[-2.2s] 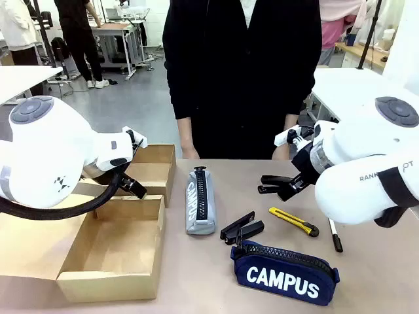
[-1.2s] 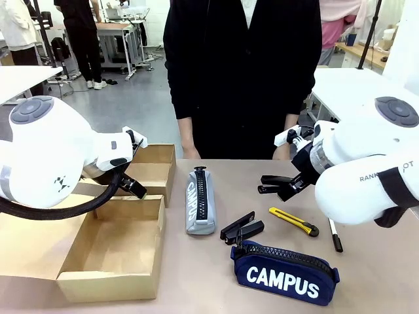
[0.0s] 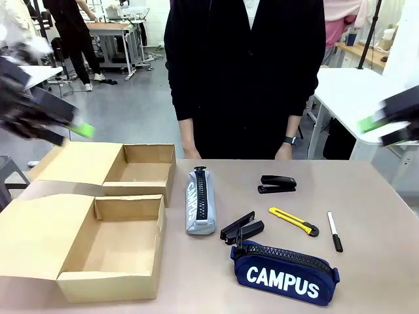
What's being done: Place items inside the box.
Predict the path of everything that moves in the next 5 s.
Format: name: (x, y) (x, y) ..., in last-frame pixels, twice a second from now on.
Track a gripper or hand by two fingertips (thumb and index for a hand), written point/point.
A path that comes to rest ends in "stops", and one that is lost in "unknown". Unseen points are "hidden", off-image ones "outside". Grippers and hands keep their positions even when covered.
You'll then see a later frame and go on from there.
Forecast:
black stapler: (242, 229) (242, 229) (242, 229) (242, 229) (242, 229) (245, 225) (233, 170) (172, 150) (136, 165) (136, 171) (136, 171)
hand on the left: (200, 164)/(195, 174) (201, 164)/(195, 174) (201, 164)/(196, 174) (218, 150)/(215, 160) (250, 188)/(248, 202) (259, 217)/(260, 236) (246, 160)/(241, 183) (180, 145)/(168, 157) (146, 158)/(131, 160) (163, 157)/(151, 163) (179, 158)/(174, 169)
hand on the right: (276, 162)/(280, 173) (276, 163)/(280, 173) (276, 163)/(280, 173) (277, 163)/(281, 173) (279, 161)/(283, 172) (280, 160)/(284, 171) (278, 162)/(282, 172) (274, 162)/(277, 173) (270, 161)/(274, 172) (266, 160)/(270, 171) (263, 160)/(267, 170)
robot's left gripper: (91, 131)/(66, 136) outside outside outside stops
robot's right gripper: (372, 145)/(350, 132) outside outside outside outside (385, 169)/(370, 154) outside outside (380, 171)/(368, 170) (357, 174)/(346, 179) (342, 172)/(339, 184)

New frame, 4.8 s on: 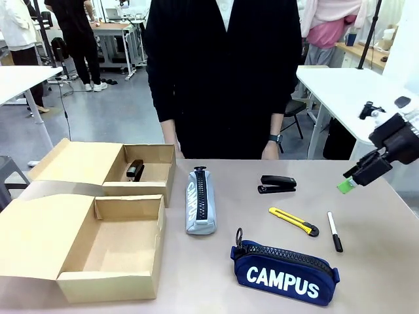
black stapler: (278, 184) (278, 184) (278, 184) (278, 184) (277, 184) (277, 184) (276, 184) (310, 183) (344, 182) (305, 186) (267, 191)
grey pencil case: (200, 202) (200, 202) (200, 202) (200, 202) (200, 202) (201, 202) (201, 203) (174, 176) (147, 150) (150, 156) (153, 162)
hand on the left: (183, 160)/(178, 170) (172, 156)/(167, 167) (175, 156)/(170, 167) (186, 156)/(182, 166) (197, 160)/(192, 169) (202, 179)/(193, 186) (208, 198)/(195, 203) (177, 168)/(168, 177) (147, 139)/(141, 150) (153, 149)/(144, 159) (160, 159)/(148, 168)
hand on the right: (263, 160)/(266, 170) (263, 160)/(267, 170) (265, 161)/(269, 171) (267, 161)/(271, 171) (269, 161)/(273, 171) (272, 161)/(276, 172) (274, 162)/(278, 172) (274, 162)/(278, 172) (274, 162)/(278, 173) (272, 162)/(276, 172) (270, 161)/(274, 172)
robot's right gripper: (347, 179)/(339, 187) (331, 158)/(334, 173) (310, 161)/(319, 177) (284, 177)/(292, 192) (279, 179)/(283, 192) (281, 186)/(281, 188) (280, 185)/(282, 191) (297, 176)/(299, 182) (349, 186)/(351, 191) (334, 190)/(334, 195) (324, 178)/(322, 181)

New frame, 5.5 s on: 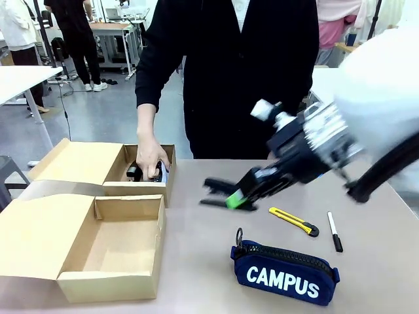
black stapler: (228, 195) (190, 239) (162, 247) (141, 233) hidden hidden hidden hidden hidden hidden (118, 258)
hand on the left: (167, 169)/(152, 177) (172, 140)/(165, 148) (188, 138)/(186, 147) (177, 155)/(173, 166) (173, 155)/(168, 166) (177, 156)/(172, 167) (179, 156)/(175, 167) outside outside outside outside
hand on the right: (268, 161)/(272, 171) outside outside outside outside outside outside outside outside (280, 196)/(283, 211) (272, 175)/(276, 186)
robot's right gripper: (244, 199)/(234, 199) (186, 265)/(173, 265) (188, 261)/(175, 262) (133, 235)/(131, 235) (130, 232)/(115, 231) (137, 249)/(123, 250) (123, 245)/(108, 246) (133, 239)/(98, 241) (134, 236)/(95, 238) (136, 244)/(94, 247) (144, 263)/(101, 267)

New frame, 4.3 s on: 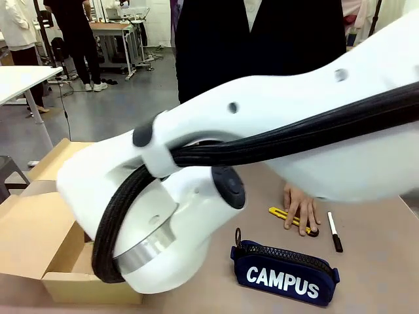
yellow utility knife: (294, 222) hidden hidden (165, 130) (142, 148) (128, 168) (129, 175) stops
hand on the left: outside outside outside (170, 131)/(158, 130) (144, 151)/(135, 153) (130, 164)/(122, 172) (186, 140)/(183, 148) (185, 153)/(180, 162) (179, 158)/(174, 168) (181, 158)/(176, 168) (188, 159)/(183, 169)
hand on the right: (286, 209)/(287, 228) (272, 175)/(276, 186) outside outside outside (277, 161)/(281, 171) (274, 161)/(278, 171) (267, 160)/(271, 170) (267, 160)/(270, 170) (267, 159)/(271, 169) (267, 158)/(271, 167)
robot's right gripper: (133, 235)/(92, 237) (142, 265)/(99, 270) (151, 257)/(110, 261) (214, 202)/(187, 179) (215, 207)/(188, 183) (265, 160)/(256, 120) (361, 168)/(370, 125) outside outside outside (409, 188)/outside

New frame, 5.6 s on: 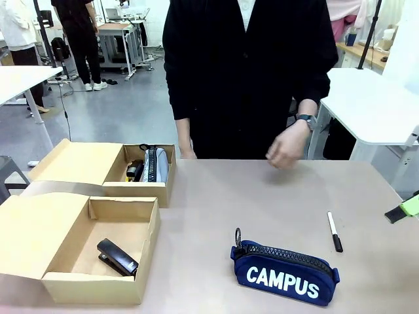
white pen with black cap: (335, 232) (318, 212) (302, 191) (264, 155) (188, 139) (130, 157) (124, 175) stops
hand on the left: (196, 160)/(191, 170) (200, 157)/(195, 165) (204, 155)/(199, 160) (226, 142)/(226, 152) (190, 138)/(186, 145) (133, 154)/(128, 162) (143, 155)/(128, 163) (208, 130)/(201, 136) (177, 152)/(172, 162) (170, 158)/(165, 169) (170, 158)/(166, 168)
hand on the right: (268, 156)/(272, 164) (280, 168)/(286, 176) (292, 179)/(300, 188) (263, 153)/(267, 163) (250, 138)/(252, 145) (269, 159)/(274, 166) (276, 160)/(280, 171) (268, 160)/(272, 170) (263, 158)/(267, 168) stops
robot's right gripper: (387, 219)/(402, 208) outside outside outside outside (385, 242)/(407, 257) (359, 238)/(373, 258) (309, 231)/(311, 255) (279, 231)/(274, 260) (282, 254)/(278, 283) (285, 276)/(284, 279)

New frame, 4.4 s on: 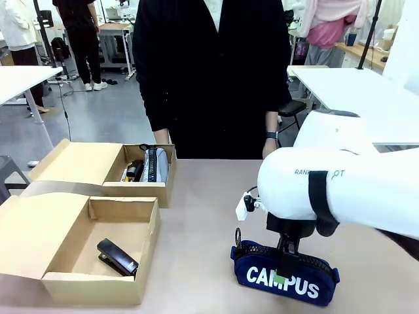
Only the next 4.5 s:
navy CAMPUS pencil case: (285, 273) (285, 273) (285, 271) (289, 260) (293, 248) (265, 173) (267, 187) (255, 178) (262, 176) (268, 174)
cardboard box with lid: (108, 170) (108, 170) (108, 170) (108, 170) (108, 170) (117, 161) (141, 167) (140, 170) stops
hand on the left: (170, 158)/(165, 169) (170, 158)/(165, 169) (173, 156)/(168, 167) (147, 143)/(145, 154) (122, 130)/(122, 141) (113, 116)/(113, 133) (150, 122)/(141, 133) (171, 133)/(154, 139) (173, 137)/(158, 142) (175, 142)/(163, 145)
hand on the right: (263, 158)/(267, 168) (264, 161)/(268, 171) (264, 160)/(268, 170) (187, 157)/(184, 172) (110, 154)/(101, 174) (96, 165)/(86, 182) (153, 154)/(150, 172) (160, 167)/(162, 182) (159, 167)/(163, 184) (158, 167)/(163, 186)
robot's right gripper: (280, 250)/(275, 279) (286, 265)/(283, 285) (287, 268)/(285, 281) (286, 274)/(286, 276) (290, 259)/(289, 260) (258, 180)/(257, 179) (262, 193)/(261, 192) (248, 184)/(247, 182) (261, 177)/(259, 175) (262, 177)/(261, 176)

